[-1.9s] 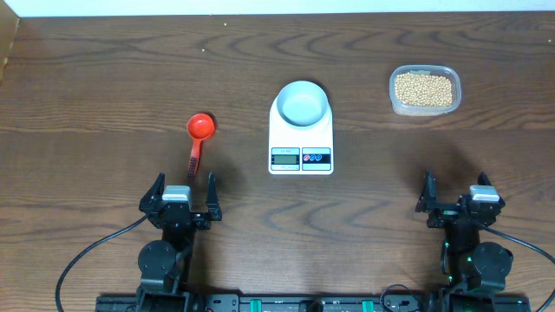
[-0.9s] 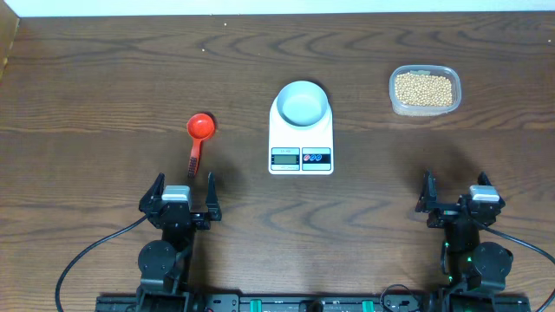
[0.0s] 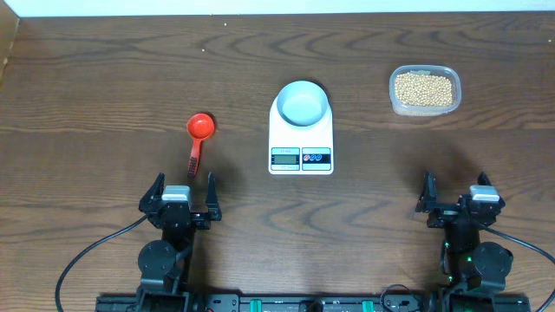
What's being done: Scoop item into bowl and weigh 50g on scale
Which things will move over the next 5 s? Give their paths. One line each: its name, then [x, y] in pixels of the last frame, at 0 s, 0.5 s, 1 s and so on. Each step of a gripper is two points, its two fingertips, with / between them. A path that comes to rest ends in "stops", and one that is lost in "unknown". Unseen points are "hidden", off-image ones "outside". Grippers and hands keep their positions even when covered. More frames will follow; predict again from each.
robot's left gripper: [164, 175]/[210, 176] [164, 175]/[210, 176] [164, 175]/[210, 176] [164, 175]/[210, 176] [164, 175]/[210, 176] [164, 175]/[209, 175] [160, 148]/[207, 148] [168, 97]/[215, 101] [159, 111]/[197, 108] [176, 124]/[198, 122] [187, 129]/[203, 127]

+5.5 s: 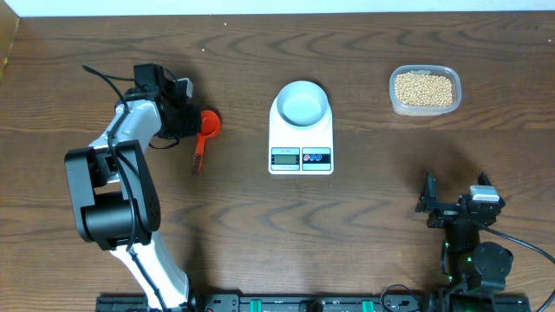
red measuring scoop: [205, 134] [202, 113] [224, 112] [254, 120] [255, 120] [255, 120] [257, 120] [265, 122] [275, 124] [284, 124] [285, 123]
robot's left gripper: [197, 125]/[198, 125] [190, 110]/[191, 109] [204, 121]/[204, 119] [241, 130]/[241, 128] [241, 130]/[241, 128] [240, 130]/[241, 129] [240, 129]/[241, 128] [242, 131]/[243, 130] [260, 137]/[261, 135] [270, 135]/[270, 134] [273, 136]/[273, 135]
robot's right gripper: [428, 172]/[478, 174] [428, 172]/[478, 174] [428, 172]/[478, 174] [426, 171]/[473, 174] [406, 176]/[446, 168] [399, 160]/[435, 145] [360, 116]/[376, 110] [307, 128]/[322, 121] [305, 123]/[316, 122] [300, 126]/[305, 127] [297, 126]/[301, 126]

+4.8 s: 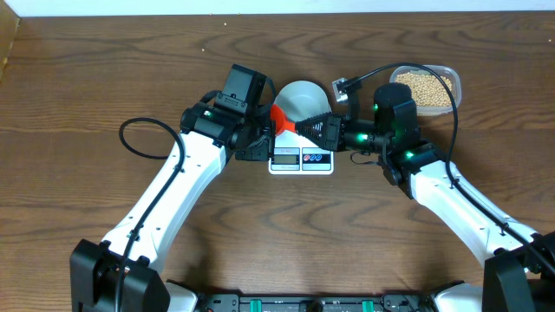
red measuring scoop: [284, 123] [285, 123] [290, 124] [294, 126] [314, 116] [369, 101] [401, 103] [403, 107] [405, 109] stops
robot's left gripper: [272, 136]/[272, 135] [273, 136]/[273, 135] [273, 139]/[273, 132] [273, 143]/[275, 121] [264, 111]/[277, 95] [260, 118]/[274, 114] [296, 162]/[313, 165] [312, 160]/[336, 171] [309, 155]/[333, 166] stops
robot's right gripper: [296, 127]/[301, 127] [293, 128]/[297, 129] [296, 127]/[296, 127] [301, 129]/[301, 129] [318, 118]/[318, 118] [375, 106]/[375, 106] [408, 107]/[408, 107] [409, 111]/[409, 111] [410, 114]/[410, 114] stops

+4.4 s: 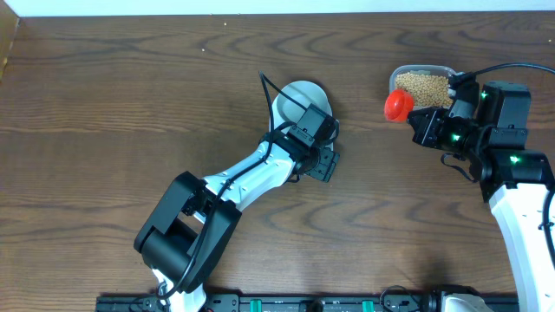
red measuring scoop: [406, 111] [407, 111] [408, 111] [408, 111] [408, 110] [412, 110] [418, 114] [422, 114] [438, 107] [460, 96] [469, 86]
robot's left gripper: [308, 155]/[332, 166] [308, 155]/[332, 166] [308, 155]/[332, 166] [309, 158]/[332, 170] [312, 158]/[335, 171] [309, 145]/[335, 160] [289, 151]/[314, 161] [264, 151]/[300, 165] [262, 150]/[302, 166] [249, 143]/[289, 159] [249, 143]/[290, 159]
robot's right gripper: [410, 115]/[410, 115] [411, 115]/[411, 115] [411, 115]/[411, 115] [412, 115]/[412, 115] [412, 115]/[412, 115] [417, 112]/[417, 112] [418, 119]/[418, 119] [423, 119]/[423, 119] [424, 118]/[424, 118] [445, 104]/[445, 104] [476, 72]/[476, 72]

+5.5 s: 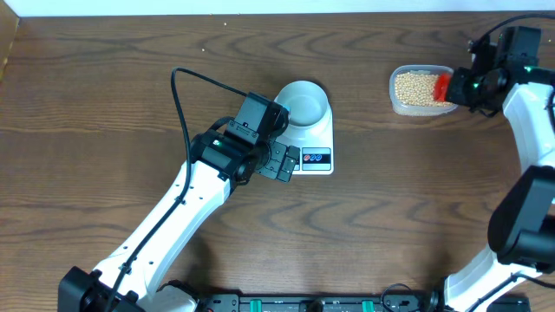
red measuring scoop: [448, 88] [434, 89] [436, 88] [441, 83] [418, 73] [349, 79] [316, 92] [311, 98] [308, 101] [309, 102] [327, 81]
robot's right gripper: [447, 91]/[447, 91] [426, 94]/[426, 94] [444, 92]/[444, 92] [456, 92]/[456, 92] [431, 80]/[431, 80] [363, 80]/[363, 80] [329, 97]/[329, 97] [316, 102]/[316, 102] [311, 105]/[311, 105] [314, 99]/[314, 99] [318, 94]/[318, 94]

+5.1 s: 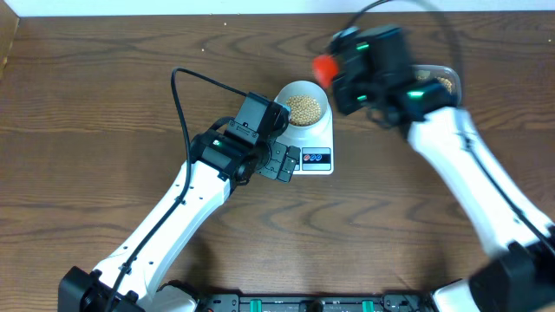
red measuring scoop: [331, 75] [417, 86] [428, 90] [425, 90] [437, 83] [396, 86] [355, 89] [314, 92] stops
robot's right gripper: [332, 84]/[332, 84] [439, 85]/[439, 85] [416, 97]/[416, 97] [435, 93]/[435, 93] [446, 88]/[446, 88] [410, 81]/[410, 81] [345, 85]/[345, 85] [321, 95]/[321, 95] [316, 96]/[316, 96] stops

